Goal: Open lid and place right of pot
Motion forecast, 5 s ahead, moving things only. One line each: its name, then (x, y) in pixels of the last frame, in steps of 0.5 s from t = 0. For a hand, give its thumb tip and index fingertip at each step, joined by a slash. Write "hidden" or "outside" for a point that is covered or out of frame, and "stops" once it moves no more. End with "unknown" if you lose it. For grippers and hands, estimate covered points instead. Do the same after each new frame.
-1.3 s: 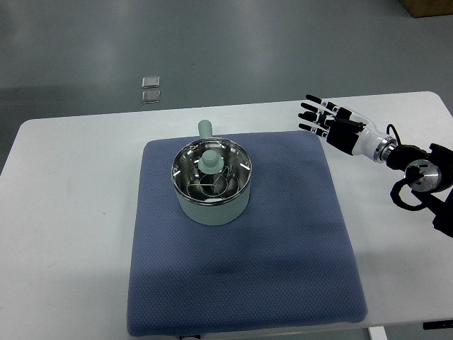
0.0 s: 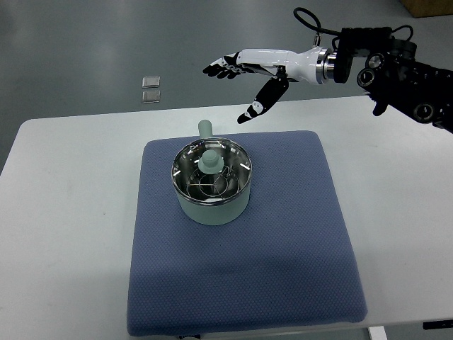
white and black robot hand: (239, 121)/(204, 72) (236, 134)/(198, 94) (234, 146)/(192, 117) (232, 159)/(186, 140) (230, 164)/(188, 149) (229, 164)/(190, 151) (225, 164)/(191, 154) (220, 164)/(191, 157) (217, 165)/(195, 161) (217, 165)/(197, 162) (214, 161)/(195, 158)

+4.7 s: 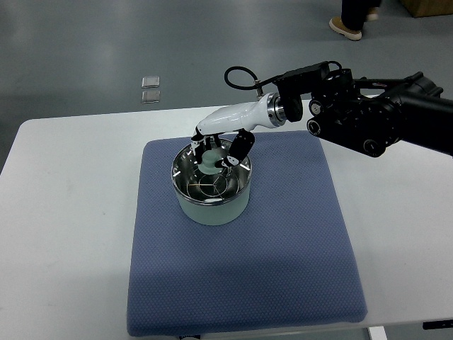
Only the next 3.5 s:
glass lid with green knob: (212, 171) (208, 165) (212, 152) (239, 140) (267, 140) (286, 148) (290, 167) (294, 182)
white and black robot hand: (217, 165)/(197, 162) (213, 158)/(194, 154) (218, 144)/(199, 141) (246, 130)/(229, 127) (274, 131)/(258, 127) (292, 132)/(276, 119) (294, 132)/(278, 102) (296, 132)/(280, 88)

